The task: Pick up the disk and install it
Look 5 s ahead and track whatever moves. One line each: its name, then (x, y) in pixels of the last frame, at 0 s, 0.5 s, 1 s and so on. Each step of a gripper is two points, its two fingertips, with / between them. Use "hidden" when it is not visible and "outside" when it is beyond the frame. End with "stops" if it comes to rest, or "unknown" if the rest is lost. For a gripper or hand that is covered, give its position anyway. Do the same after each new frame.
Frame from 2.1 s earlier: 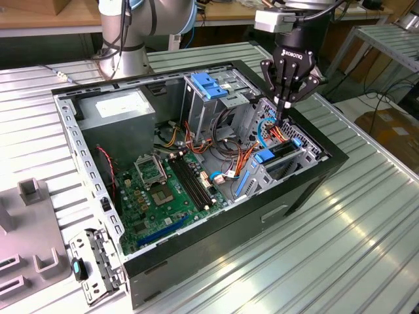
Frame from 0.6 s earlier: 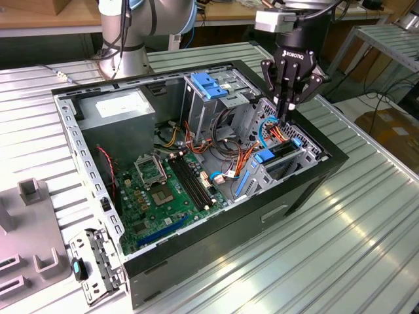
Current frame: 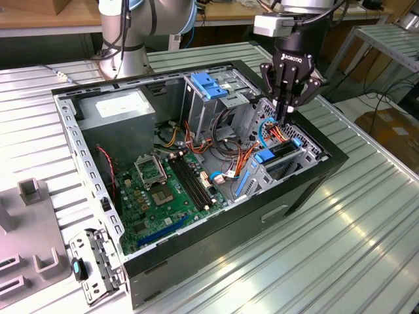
gripper: (280, 119)/(286, 122) (283, 122)/(285, 123) (283, 126)/(285, 127) (281, 131)/(284, 133) (281, 135)/(283, 137) (281, 135)/(283, 137) (281, 135)/(283, 137) (280, 135)/(283, 137) (276, 134)/(278, 136) (279, 138)/(281, 140) (280, 138)/(282, 140)

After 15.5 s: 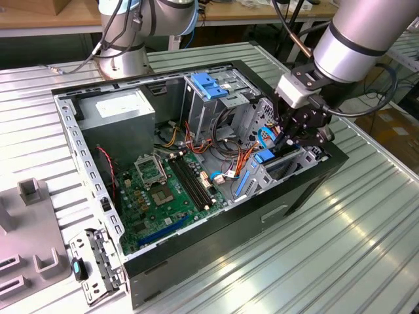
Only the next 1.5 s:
gripper: (281, 142)/(283, 145) (280, 141)/(284, 145) (283, 134)/(288, 140) (285, 136)/(287, 138)

